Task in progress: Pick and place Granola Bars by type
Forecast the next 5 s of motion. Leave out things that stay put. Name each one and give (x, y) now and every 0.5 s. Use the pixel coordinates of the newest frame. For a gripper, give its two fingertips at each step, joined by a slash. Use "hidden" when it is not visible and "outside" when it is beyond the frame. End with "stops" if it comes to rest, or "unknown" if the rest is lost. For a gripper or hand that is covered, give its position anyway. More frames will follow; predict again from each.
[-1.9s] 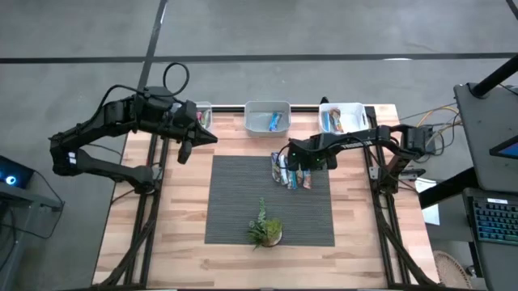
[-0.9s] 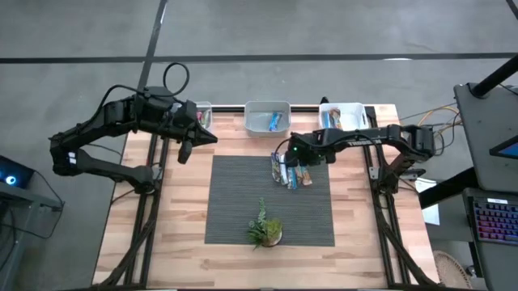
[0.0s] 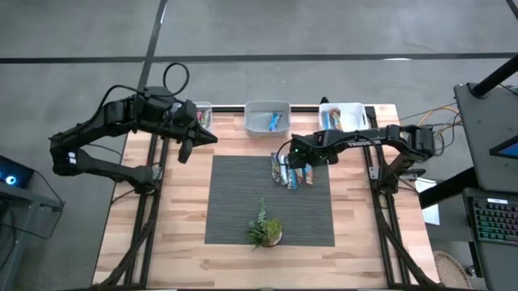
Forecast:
brown-orange granola bar: (308, 171) (308, 171) (309, 172) (309, 173) (309, 173) (308, 170) (312, 157) (323, 137) (334, 116) (337, 115) (338, 119)
robot's right gripper: (302, 164)/(311, 163) (304, 165)/(315, 164) (303, 167)/(313, 166) (304, 168)/(313, 167) (307, 169)/(310, 168) (304, 165)/(307, 165) (309, 150)/(312, 149) (318, 120)/(320, 120) (331, 112)/(333, 111) (336, 107)/(338, 107) (335, 112)/(337, 112)

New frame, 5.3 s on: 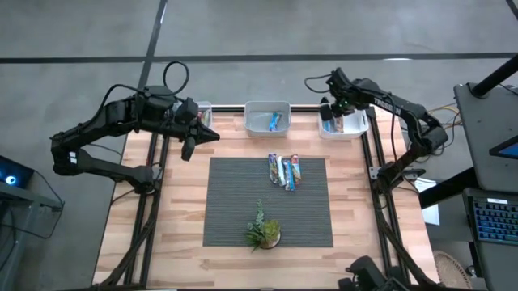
robot's right gripper: (337, 114)/(339, 113) (344, 116)/(346, 116) (344, 113)/(347, 113) (343, 113)/(348, 113) (335, 118)/(341, 117) (320, 127)/(320, 127) (303, 145)/(303, 145) (287, 147)/(287, 147) (285, 156)/(288, 155) (283, 160)/(296, 156) (288, 156)/(302, 153)

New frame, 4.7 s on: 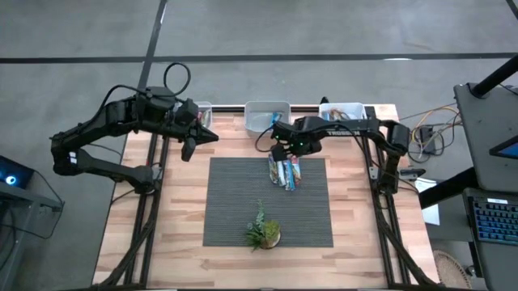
red and light-blue granola bar: (296, 170) (296, 170) (296, 170) (296, 169) (299, 170) (303, 171) (303, 172) (303, 172) (301, 163) (291, 152) (284, 137)
robot's left gripper: (218, 139)/(218, 139) (218, 139)/(218, 139) (218, 139)/(218, 139) (218, 139)/(218, 139) (218, 139)/(218, 139) (218, 139)/(218, 139) (218, 139)/(218, 139) (218, 139)/(218, 139) (218, 139)/(218, 139) (218, 138)/(218, 138) (231, 133)/(231, 133)
robot's right gripper: (284, 158)/(298, 154) (291, 159)/(304, 156) (290, 161)/(304, 159) (292, 163)/(305, 161) (294, 165)/(306, 163) (298, 168)/(308, 167) (300, 167)/(304, 167) (301, 167)/(303, 166) (298, 157)/(300, 157) (287, 143)/(289, 143) (278, 129)/(279, 128)

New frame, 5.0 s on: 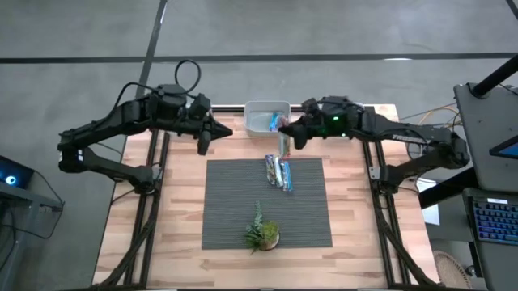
red and light-blue granola bar: (284, 137) (292, 124) (297, 114) (293, 111) (296, 128) (299, 134) (290, 135) (281, 137) (276, 138) (279, 142) (279, 143)
robot's left gripper: (231, 133)/(231, 133) (251, 123)/(253, 128) (265, 121)/(264, 130) (266, 119)/(265, 128) (264, 127)/(261, 137) (258, 135)/(249, 145) (267, 138)/(258, 148) (269, 137)/(260, 147) (275, 141)/(264, 150) (272, 147)/(260, 156) (280, 142)/(272, 151)
robot's right gripper: (278, 129)/(279, 128) (287, 116)/(288, 115) (291, 106)/(291, 104) (285, 100)/(285, 98) (294, 124)/(293, 122) (293, 128)/(291, 126) (278, 131)/(276, 128) (272, 133)/(270, 131) (273, 135)/(270, 133) (277, 141)/(274, 139) (277, 141)/(274, 139)

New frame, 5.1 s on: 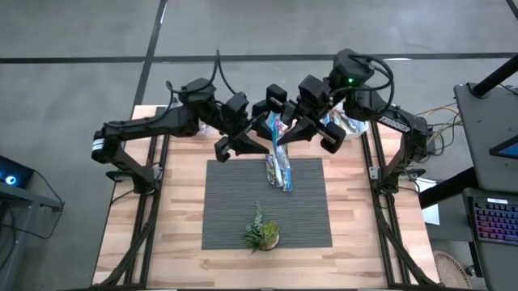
red and light-blue granola bar: (279, 143) (285, 142) (283, 138) (278, 132) (280, 127) (279, 121) (278, 120) (274, 121) stops
robot's left gripper: (280, 142)/(271, 151) (281, 139)/(276, 149) (272, 134)/(273, 147) (273, 125)/(276, 139) (264, 125)/(267, 139) (267, 121)/(271, 135) (271, 127)/(273, 141) (270, 121)/(274, 135) (275, 123)/(279, 136) (276, 125)/(279, 134) (276, 128)/(278, 133)
robot's right gripper: (277, 141)/(274, 139) (278, 141)/(275, 139) (279, 132)/(277, 130) (270, 128)/(268, 126) (276, 116)/(274, 113) (273, 115)/(272, 113) (272, 116)/(271, 113) (268, 117)/(267, 115) stops

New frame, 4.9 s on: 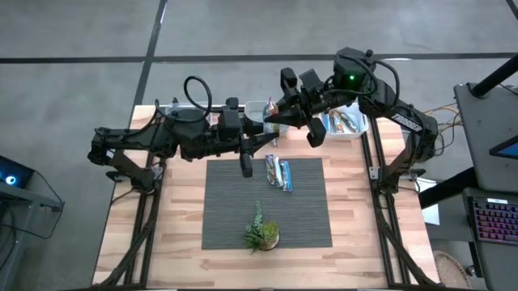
red and light-blue granola bar: (271, 122) (271, 122) (272, 120) (262, 107) (232, 77) (202, 55) (196, 61) (191, 67) (191, 101) (193, 124) (193, 128)
robot's left gripper: (276, 128)/(278, 133) (277, 127)/(278, 132) (276, 125)/(278, 130) (265, 110)/(267, 115) (235, 81)/(238, 85) (202, 56)/(206, 59) (186, 53)/(190, 54) (185, 64)/(189, 64) (188, 95)/(191, 95) (191, 115)/(194, 115) (195, 104)/(198, 104)
robot's right gripper: (265, 118)/(264, 115) (267, 118)/(264, 112) (276, 114)/(269, 100) (291, 107)/(283, 90) (285, 113)/(279, 98) (282, 111)/(278, 96) (281, 105)/(278, 90) (278, 103)/(277, 90) stops

